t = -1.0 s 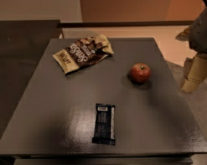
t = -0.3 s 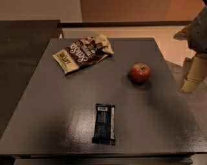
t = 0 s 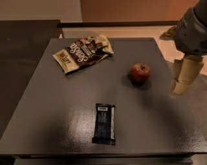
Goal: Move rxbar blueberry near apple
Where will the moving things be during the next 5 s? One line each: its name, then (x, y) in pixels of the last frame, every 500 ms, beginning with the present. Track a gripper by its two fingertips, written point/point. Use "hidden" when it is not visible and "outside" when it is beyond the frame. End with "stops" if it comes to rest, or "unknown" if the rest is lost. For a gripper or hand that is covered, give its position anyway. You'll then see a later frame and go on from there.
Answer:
dark blue snack bar: (104, 124) (104, 124) (104, 124) (104, 124) (104, 124) (104, 124) (104, 124) (104, 124) (105, 126) (105, 123) (104, 114)
robot gripper with tan fingers: (160, 38)/(175, 96) (133, 46)/(159, 105) (109, 60)/(148, 115) (90, 76)/(140, 124) (83, 89)/(138, 129) (82, 100)/(135, 133) (87, 110)/(128, 132) (92, 119)/(122, 131) (99, 122)/(114, 128) (100, 119)/(114, 126) (100, 112)/(112, 118)

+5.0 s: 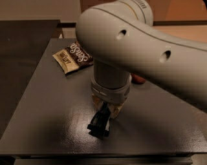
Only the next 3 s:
dark blue snack bar: (104, 114) (105, 94) (107, 78) (108, 70) stops
robot gripper with tan fingers: (100, 112)/(112, 118) (102, 91)/(112, 98) (104, 75)/(113, 83) (105, 67)/(113, 75) stops

